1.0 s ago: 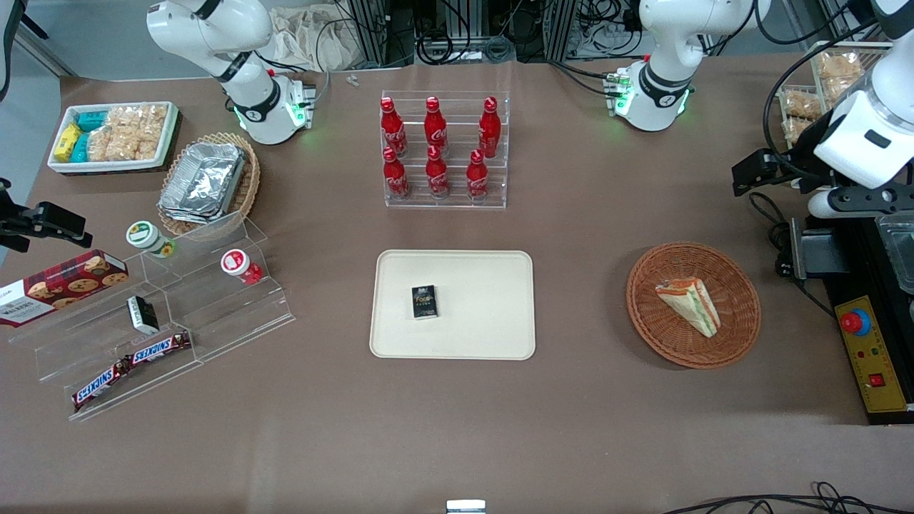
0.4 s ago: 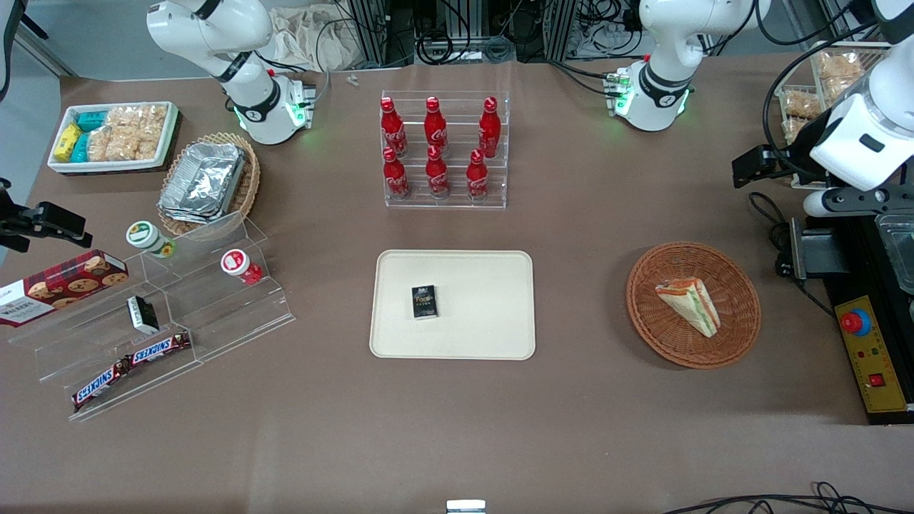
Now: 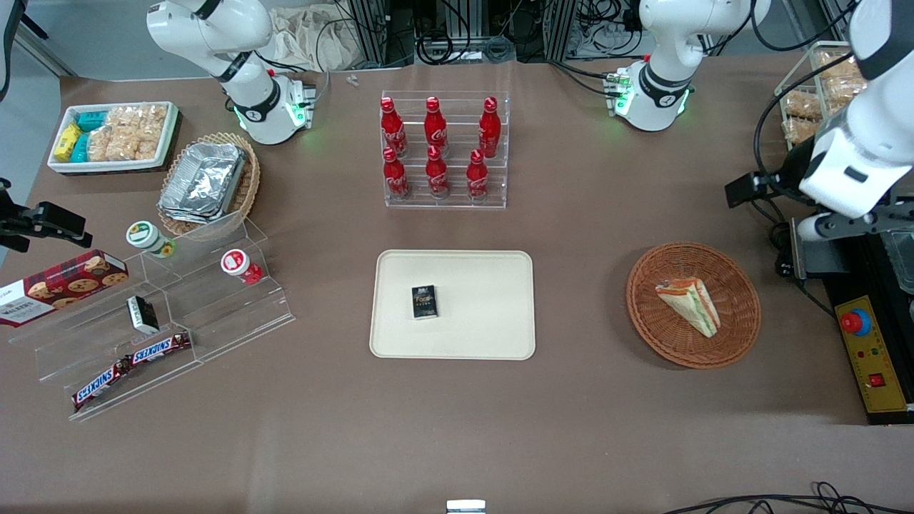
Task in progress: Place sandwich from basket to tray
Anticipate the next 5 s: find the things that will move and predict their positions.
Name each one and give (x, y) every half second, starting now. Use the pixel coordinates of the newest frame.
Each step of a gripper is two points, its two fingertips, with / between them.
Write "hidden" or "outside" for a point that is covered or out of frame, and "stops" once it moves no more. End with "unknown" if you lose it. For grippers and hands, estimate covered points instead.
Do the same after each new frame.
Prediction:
wrapped triangular sandwich: (691, 304) (691, 304) (691, 304) (691, 304) (691, 304) (694, 304) (697, 304) (688, 290) (631, 275) (558, 278) (531, 301)
gripper: (732, 210)/(787, 201) (713, 252)/(758, 234) (716, 275)/(752, 254) (696, 301)/(724, 277) (684, 306)/(709, 282) (679, 311)/(703, 287) (684, 307)/(693, 297) (701, 282)/(708, 277) (624, 258)/(634, 257) (550, 261)/(559, 261) (526, 286)/(535, 287)

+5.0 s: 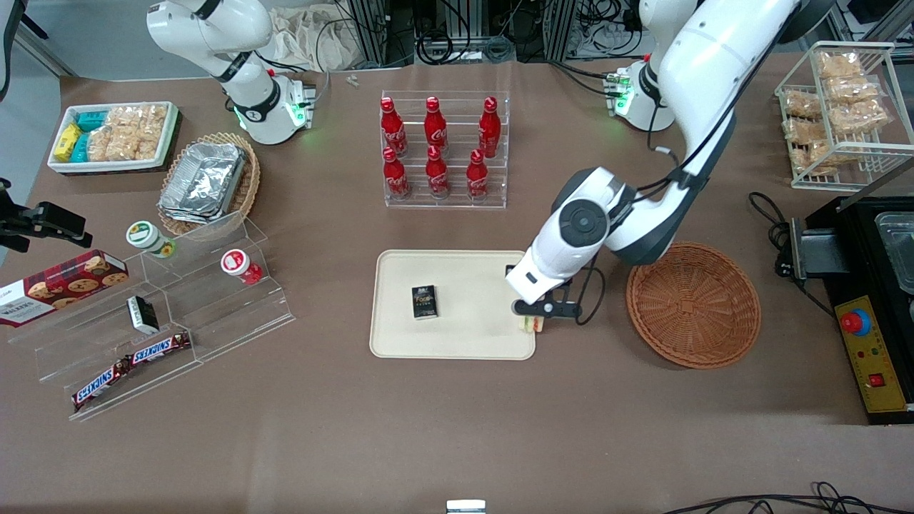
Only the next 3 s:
gripper: (525, 288)/(533, 288) (511, 301)/(519, 302) (511, 301)/(518, 301) (500, 304)/(531, 303) (536, 307)/(581, 301) (601, 279)/(651, 271) (693, 231)/(749, 225)

